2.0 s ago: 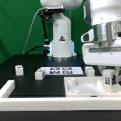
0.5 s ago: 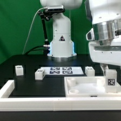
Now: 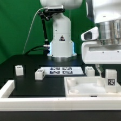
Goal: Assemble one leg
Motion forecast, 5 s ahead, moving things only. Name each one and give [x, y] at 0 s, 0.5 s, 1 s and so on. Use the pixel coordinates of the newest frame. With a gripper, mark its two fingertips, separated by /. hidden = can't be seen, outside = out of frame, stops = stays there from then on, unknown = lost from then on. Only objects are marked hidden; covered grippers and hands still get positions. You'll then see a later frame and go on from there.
gripper: [105, 78]/outside [103, 80]/outside [104, 80]/outside [107, 80]/[117, 79] [105, 80]/[115, 80] [108, 80]/[113, 81] [110, 79]/[113, 81] [108, 78]/[120, 82] [104, 79]/outside [106, 79]/outside [103, 80]/outside

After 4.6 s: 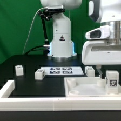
white table leg: [112, 82] [113, 82] [112, 82] [111, 82] [110, 82] [111, 82] stops
gripper: [105, 79]/outside [103, 80]/outside [108, 80]/[118, 79] [107, 80]/[117, 80] [108, 79]/[116, 80] [111, 78]/[117, 80] [110, 78]/outside [107, 78]/outside [104, 79]/outside [104, 80]/outside [106, 81]/outside

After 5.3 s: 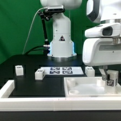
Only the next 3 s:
white table leg: [112, 82] [111, 81] [110, 81] [109, 81] [110, 80] stops
gripper: [107, 81]/outside [110, 80]/[118, 79] [107, 80]/[117, 80] [103, 81]/[113, 81] [104, 81]/[112, 81] [99, 80]/[117, 82] [99, 80]/[117, 82]

